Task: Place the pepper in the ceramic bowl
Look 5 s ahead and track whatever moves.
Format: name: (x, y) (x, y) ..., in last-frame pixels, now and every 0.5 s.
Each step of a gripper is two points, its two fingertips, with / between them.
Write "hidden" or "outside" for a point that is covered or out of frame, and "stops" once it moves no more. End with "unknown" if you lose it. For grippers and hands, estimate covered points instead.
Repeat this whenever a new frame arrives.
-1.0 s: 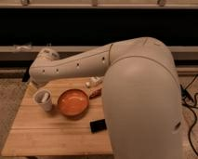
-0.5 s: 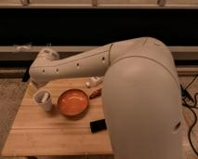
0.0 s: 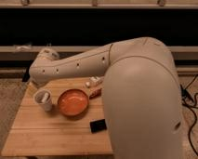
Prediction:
robot's right gripper: (31, 94)/(46, 76) (31, 94)/(46, 76) (31, 94)/(46, 76) (33, 95)/(48, 77) (57, 96)/(69, 79) (82, 96)/(91, 81) (92, 98)/(98, 83) (91, 100)/(96, 85) (91, 101)/(96, 87) (94, 99)/(97, 91) (96, 92)/(96, 91)

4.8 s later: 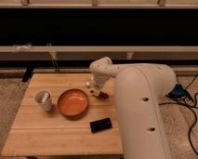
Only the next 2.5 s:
dark red pepper: (100, 94) (93, 90) (78, 93) (70, 96) (73, 98) (75, 100)
robot's right gripper: (96, 94)/(97, 92) (89, 90)/(89, 89) (71, 93)/(72, 89) (63, 103)/(67, 90) (64, 105)/(71, 89) (64, 105)/(71, 89)

